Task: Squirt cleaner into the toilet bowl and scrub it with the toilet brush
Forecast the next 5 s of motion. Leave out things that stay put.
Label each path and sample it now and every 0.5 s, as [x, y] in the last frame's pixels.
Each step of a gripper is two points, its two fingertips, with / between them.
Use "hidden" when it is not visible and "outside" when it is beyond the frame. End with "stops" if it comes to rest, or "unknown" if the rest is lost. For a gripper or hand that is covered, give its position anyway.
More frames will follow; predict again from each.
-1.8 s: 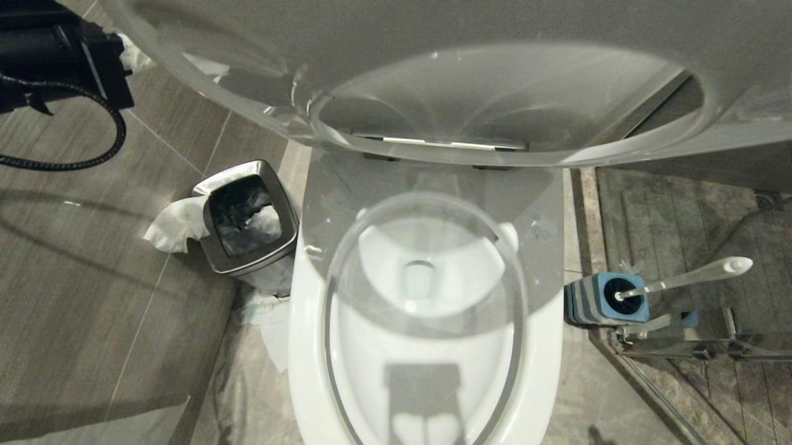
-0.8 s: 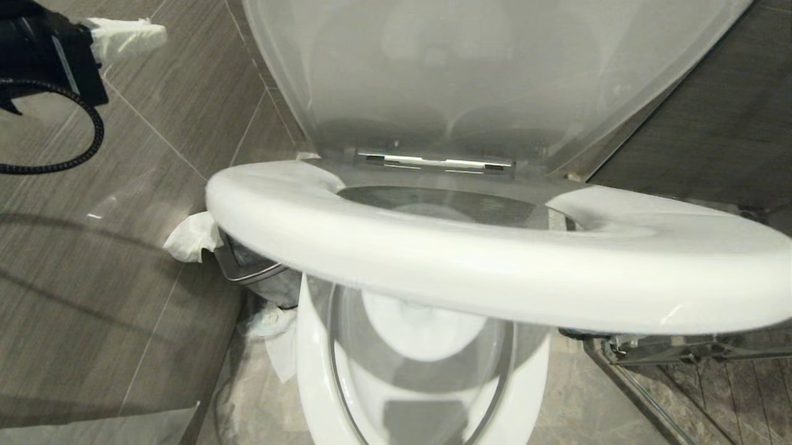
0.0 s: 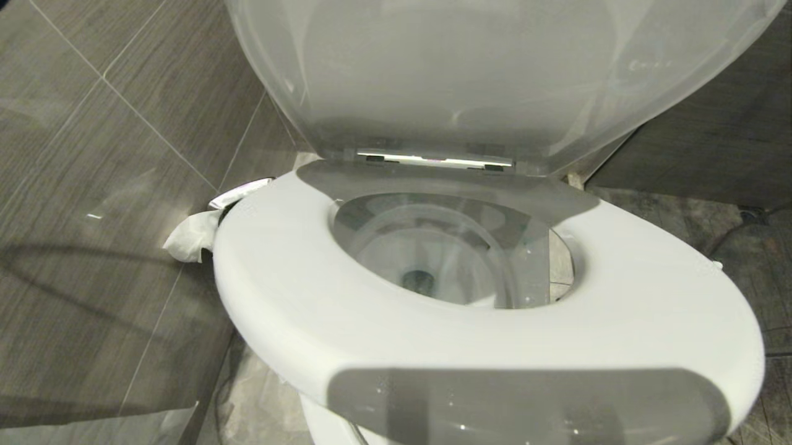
white toilet seat: [476, 288] [467, 299] [460, 308] [455, 315] [451, 319] [450, 321] [447, 321] [441, 318] [434, 314] [428, 306] [428, 308]
white toilet lid: [484, 57] [490, 62] [491, 120] [481, 249] [472, 298] [468, 303] [463, 303] [452, 289] [441, 271] [434, 266] [432, 268]
black gripper with white-wrapped fingers: outside outside outside [271, 216]/[270, 229] [224, 181]/[224, 193] [130, 144]/[129, 156] [50, 161]/[48, 172] outside outside outside outside

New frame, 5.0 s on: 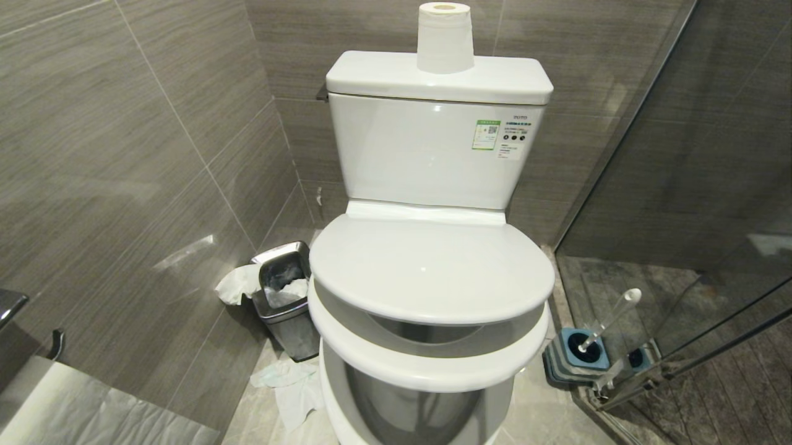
white toilet seat: [428, 308] [428, 310] [427, 312] [427, 314] [425, 318] [423, 327] [421, 336] stops
white toilet lid: [432, 268] [432, 272] [431, 275] [431, 279] [428, 295] [425, 312] [422, 329] stops
black gripper with white-wrapped fingers: outside [15, 261]/[12, 269] [229, 255]/[224, 264] [344, 272]/[338, 279] [394, 304]/[388, 310] [414, 335]/[408, 340] [434, 365]/[428, 369] [443, 388]/[437, 392] [442, 351]/[436, 356] [379, 268]/[373, 274] [254, 127]/[251, 138]

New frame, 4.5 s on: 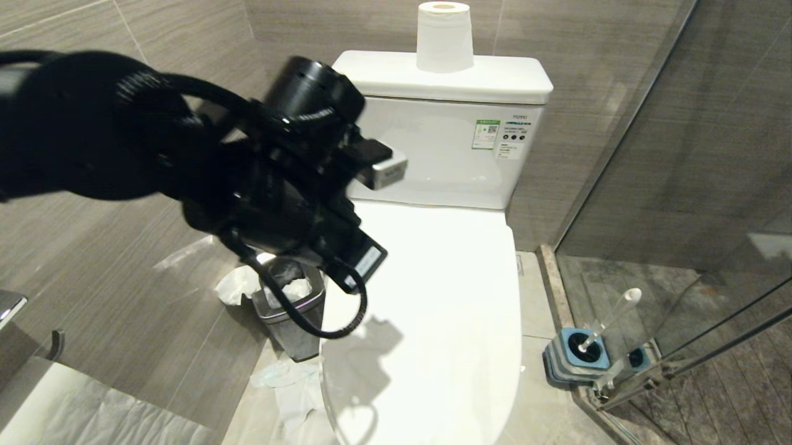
black gripper with white-wrapped fingers: [375, 262]/[369, 268] [246, 118]/[243, 128] outside outside outside outside outside outside outside outside outside

